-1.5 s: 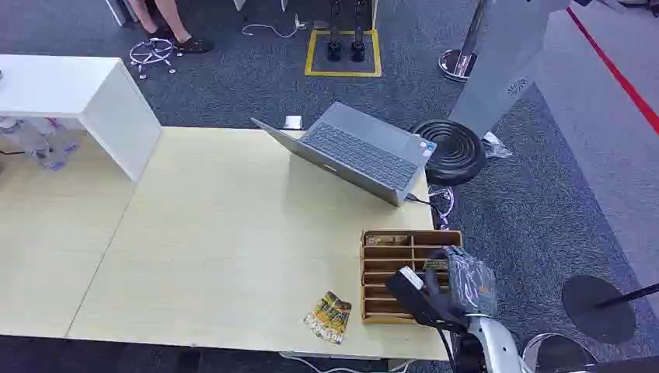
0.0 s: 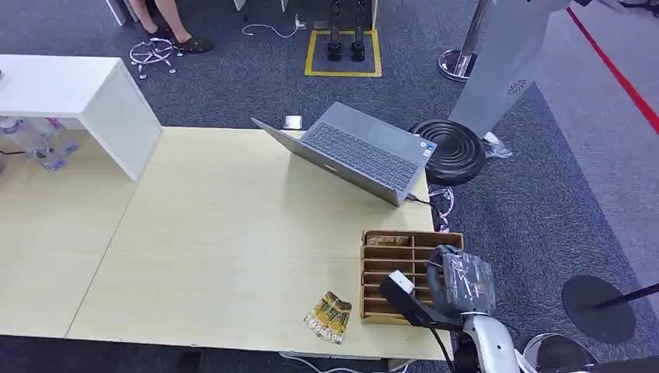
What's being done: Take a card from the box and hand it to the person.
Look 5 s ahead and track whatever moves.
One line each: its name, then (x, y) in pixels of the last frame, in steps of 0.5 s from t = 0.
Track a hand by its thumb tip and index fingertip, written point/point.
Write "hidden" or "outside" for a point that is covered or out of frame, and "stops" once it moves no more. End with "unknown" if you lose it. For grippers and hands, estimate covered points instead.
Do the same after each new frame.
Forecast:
small printed card: (437, 266) (446, 257) (460, 245) (496, 225) (540, 212) (554, 220) (552, 229) (545, 231) (537, 231) stops
robot hand: (431, 269)/(438, 254) (441, 259)/(447, 245) (454, 247)/(461, 233) (489, 227)/(500, 216) (532, 212)/(544, 202) (547, 220)/(558, 211) (545, 229)/(556, 218) (538, 231)/(549, 220) (530, 232)/(542, 221) stops

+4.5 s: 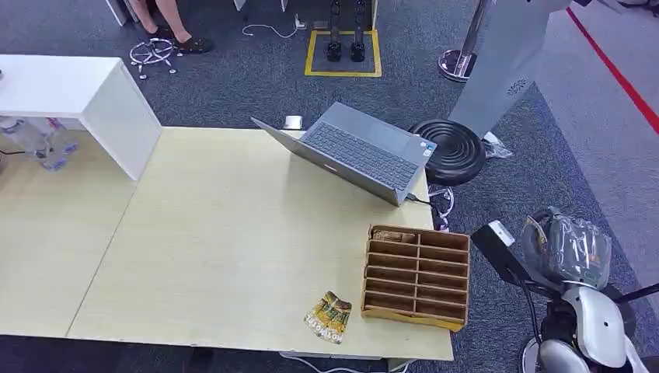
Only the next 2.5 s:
small printed card: (536, 231) (536, 231) (536, 231) (535, 229) (526, 222) (517, 214)
robot hand: (529, 233)/(541, 222) (529, 233)/(540, 222) (529, 233)/(539, 221) (528, 233)/(539, 218) (523, 234)/(540, 211) (517, 235)/(541, 205)
human hand on the left: outside outside outside (247, 98)/(251, 105) (307, 103)/(307, 109) (367, 108)/(363, 113)
human hand on the right: outside outside outside (414, 95)/(432, 102) (453, 143)/(468, 147) (493, 190)/(503, 192)

